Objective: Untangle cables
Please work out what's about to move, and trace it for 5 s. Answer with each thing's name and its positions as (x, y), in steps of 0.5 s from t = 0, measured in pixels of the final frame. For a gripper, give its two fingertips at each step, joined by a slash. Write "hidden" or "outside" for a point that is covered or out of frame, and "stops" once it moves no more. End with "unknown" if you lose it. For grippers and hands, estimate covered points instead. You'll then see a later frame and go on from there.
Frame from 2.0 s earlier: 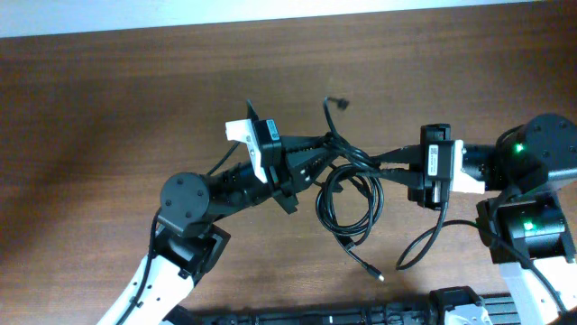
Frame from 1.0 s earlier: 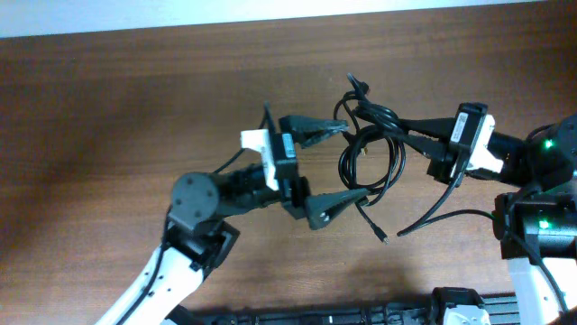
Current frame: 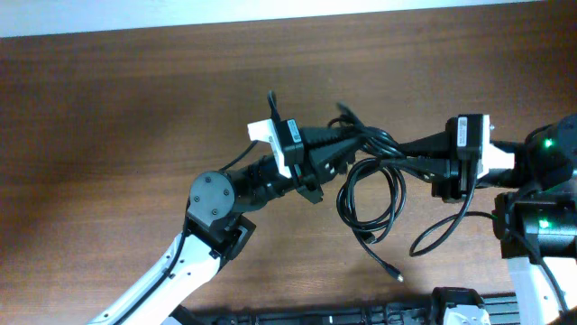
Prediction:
thick coiled black cable: (371, 197) (347, 167) (357, 163) (360, 163) (336, 163) (316, 150) (307, 141) (334, 166) (328, 152) (328, 150) (343, 178)
thin black cable: (368, 139) (341, 107) (343, 105) (343, 104) (334, 101) (326, 92) (317, 85) (343, 107) (328, 99) (344, 96) (369, 120)
robot's left gripper: (364, 129)/(367, 136) (332, 105)/(332, 105) (343, 113)/(343, 113) (340, 109)/(340, 109) (323, 98)/(323, 98) (316, 92)/(316, 92) (300, 79)/(300, 79) (332, 103)/(332, 103) (312, 92)/(312, 92) (320, 92)/(320, 92) (347, 120)/(347, 120)
robot's right gripper: (380, 156)/(380, 153) (378, 136)/(401, 98) (360, 128)/(385, 107) (366, 116)/(366, 116) (361, 125)/(361, 124) (361, 125)/(361, 125) (339, 156)/(369, 124) (359, 130)/(359, 130) (379, 137)/(379, 137) (359, 168)/(397, 132) (373, 152)/(374, 152)

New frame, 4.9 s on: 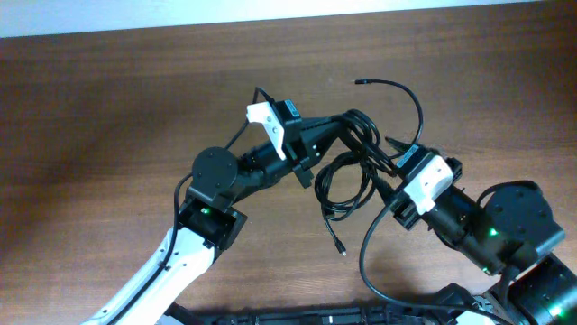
thick coiled black cable: (346, 182) (330, 160) (344, 170) (345, 173) (342, 166) (343, 159) (343, 152) (355, 139) (345, 146) (346, 129) (362, 103)
thin black cable: (373, 125) (350, 104) (361, 111) (347, 115) (336, 107) (334, 96) (285, 96) (303, 150) (304, 175) (312, 182) (318, 157)
robot's left gripper: (348, 120)/(348, 120) (321, 96)/(321, 96) (314, 101)/(314, 101) (337, 129)/(337, 129) (302, 107)/(302, 107) (305, 98)/(305, 98) (261, 95)/(261, 95) (255, 147)/(297, 159) (246, 129)/(283, 138) (286, 152)/(312, 160) (283, 188)/(303, 199)
robot's right gripper: (363, 164)/(384, 141) (381, 143)/(381, 143) (423, 138)/(424, 137) (397, 142)/(459, 125) (394, 146)/(456, 126) (339, 159)/(378, 144) (350, 152)/(351, 152) (357, 144)/(358, 144) (341, 166)/(341, 166) (341, 141)/(341, 141) (390, 96)/(390, 95)

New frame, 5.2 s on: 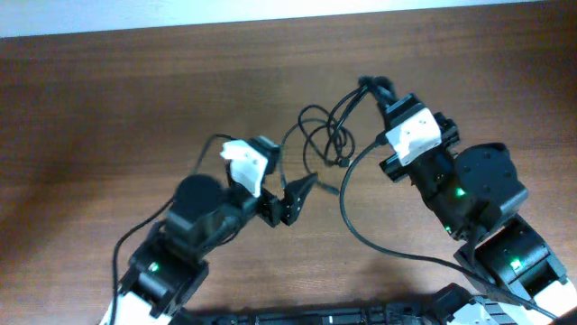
thick coiled black cable: (370, 97) (298, 157) (292, 156) (286, 150) (270, 125) (275, 116) (279, 117) (283, 119) (289, 122) (278, 104) (269, 89)
thin black cable: (319, 144) (273, 222) (260, 205) (246, 199) (251, 207) (281, 208) (284, 201) (287, 194) (290, 192) (279, 187) (274, 177)
robot's left gripper: (278, 145)/(316, 172) (256, 116)/(306, 153) (267, 115)/(307, 153) (295, 138)/(299, 143) (241, 114)/(246, 115) (267, 120)/(270, 120) (281, 125)/(283, 125) (281, 103)/(283, 103) (293, 101)/(295, 102) (276, 98)/(278, 98) (243, 73)/(244, 73)
robot's right gripper: (379, 104)/(379, 104) (317, 156)/(317, 155) (306, 174)/(306, 173) (306, 177)/(306, 176) (308, 169)/(340, 119) (304, 155)/(337, 105) (320, 128)/(321, 127) (306, 145)/(306, 144) (298, 169)/(299, 162) (333, 126)/(375, 91) (288, 177)/(306, 119)

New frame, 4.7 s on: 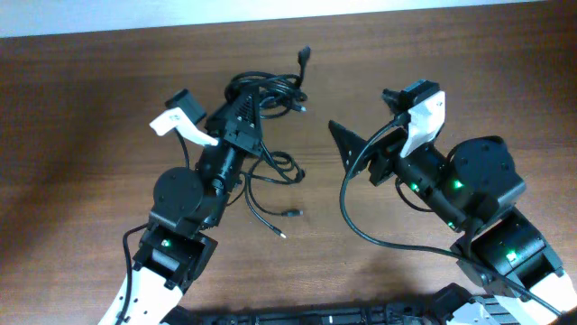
thick coiled black cable: (269, 90) (269, 88) (271, 94) (273, 97) (277, 96) (281, 95) (286, 91) (285, 92) (283, 93) (283, 94) (293, 97)
thin black cable: (272, 182) (276, 173) (274, 179) (274, 182) (275, 180) (277, 180) (283, 184) (281, 181) (278, 178) (278, 176) (283, 176)
robot's left gripper: (250, 84)/(252, 83) (254, 77)/(256, 77) (267, 82)/(268, 82) (257, 88)/(259, 88) (272, 88)/(273, 89) (269, 86)/(270, 87) (278, 92)/(279, 93) (298, 111)/(299, 113) (304, 119)/(306, 121) (268, 93)/(271, 94) (298, 103)/(300, 105)
robot's right gripper: (328, 126)/(376, 95) (283, 186)/(293, 120) (282, 175)/(297, 111) (287, 167)/(303, 104) (287, 161)/(306, 97) (287, 170)/(302, 101) (290, 144)/(316, 81) (294, 140)/(322, 77) (294, 182)/(301, 118) (329, 105)/(354, 66) (328, 100)/(351, 65)

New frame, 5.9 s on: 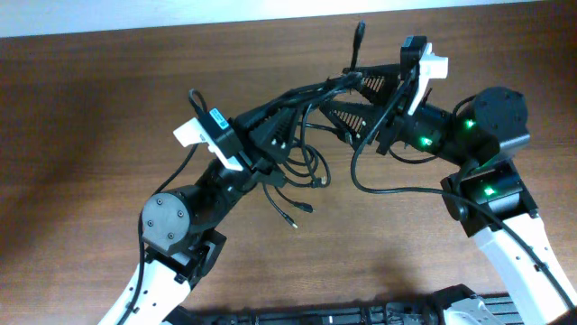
thick coiled black cable: (311, 101) (313, 102) (315, 103) (320, 108) (331, 119) (337, 127) (319, 108) (317, 105) (319, 104) stops
thin black cable: (292, 177) (291, 177) (291, 178) (292, 178) (297, 181) (303, 193) (296, 183) stops
robot's left gripper: (300, 95)/(302, 97) (297, 92)/(299, 94) (303, 97)/(304, 99) (304, 100)/(306, 102) (315, 117)/(316, 120) (327, 131)/(328, 134) (292, 91)/(294, 93) (304, 102)/(306, 105) (303, 100)/(304, 102) (304, 100)/(306, 102) (311, 100)/(313, 102)
robot's right gripper: (321, 102)/(341, 72) (320, 106)/(339, 73) (321, 102)/(342, 69) (322, 102)/(343, 68) (324, 106)/(345, 69) (324, 101)/(348, 72) (331, 104)/(357, 72) (344, 92)/(378, 62) (344, 90)/(379, 63) (340, 92)/(373, 64) (338, 89)/(370, 63)

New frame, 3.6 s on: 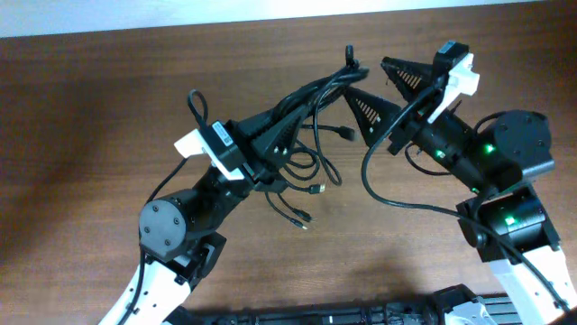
thick coiled black cable: (317, 105) (319, 104) (321, 104) (323, 103) (324, 101) (324, 101) (325, 104) (329, 108) (328, 104) (327, 101) (317, 93)
robot's left gripper: (303, 101)/(305, 103) (301, 98)/(303, 100) (305, 100)/(307, 102) (311, 100)/(313, 102) (311, 98)/(313, 100) (303, 105)/(305, 107) (304, 98)/(306, 101) (316, 111)/(318, 114) (329, 127)/(330, 130) (308, 93)/(310, 95) (300, 87)/(302, 89)
robot's right gripper: (347, 88)/(382, 60) (341, 96)/(374, 67) (338, 91)/(370, 63) (338, 90)/(370, 63) (339, 88)/(372, 64) (337, 87)/(372, 70) (346, 107)/(379, 73) (353, 92)/(390, 63) (345, 98)/(378, 68) (330, 108)/(345, 84) (333, 103)/(334, 103)

